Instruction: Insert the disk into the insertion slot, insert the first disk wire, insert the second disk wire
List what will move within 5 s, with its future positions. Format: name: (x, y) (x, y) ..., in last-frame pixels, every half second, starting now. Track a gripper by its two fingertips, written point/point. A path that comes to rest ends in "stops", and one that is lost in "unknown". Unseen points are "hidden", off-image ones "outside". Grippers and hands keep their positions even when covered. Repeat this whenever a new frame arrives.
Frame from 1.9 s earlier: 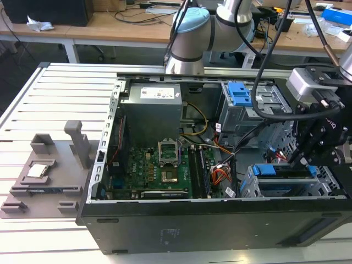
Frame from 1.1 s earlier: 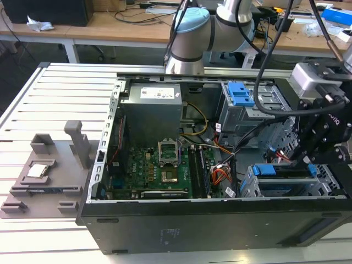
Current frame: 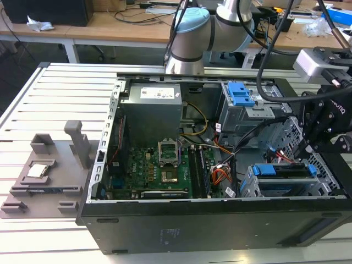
gripper: (303, 153)/(303, 153) (303, 153)/(303, 153) (303, 153)/(303, 153) (303, 153)/(303, 153) (301, 153)/(301, 153) (296, 153)/(296, 153) (288, 153)/(288, 153) (283, 153)/(283, 153) (280, 149)/(281, 149) (275, 144)/(275, 144) (274, 144)/(274, 144)

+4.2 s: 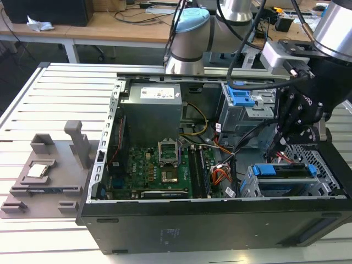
gripper: (278, 146)/(279, 146) (274, 144)/(274, 144) (273, 142)/(275, 145) (271, 138)/(277, 149) (272, 139)/(276, 150) (272, 141)/(276, 152) (272, 146)/(276, 157) (271, 149)/(276, 159) (272, 152)/(274, 157) stops

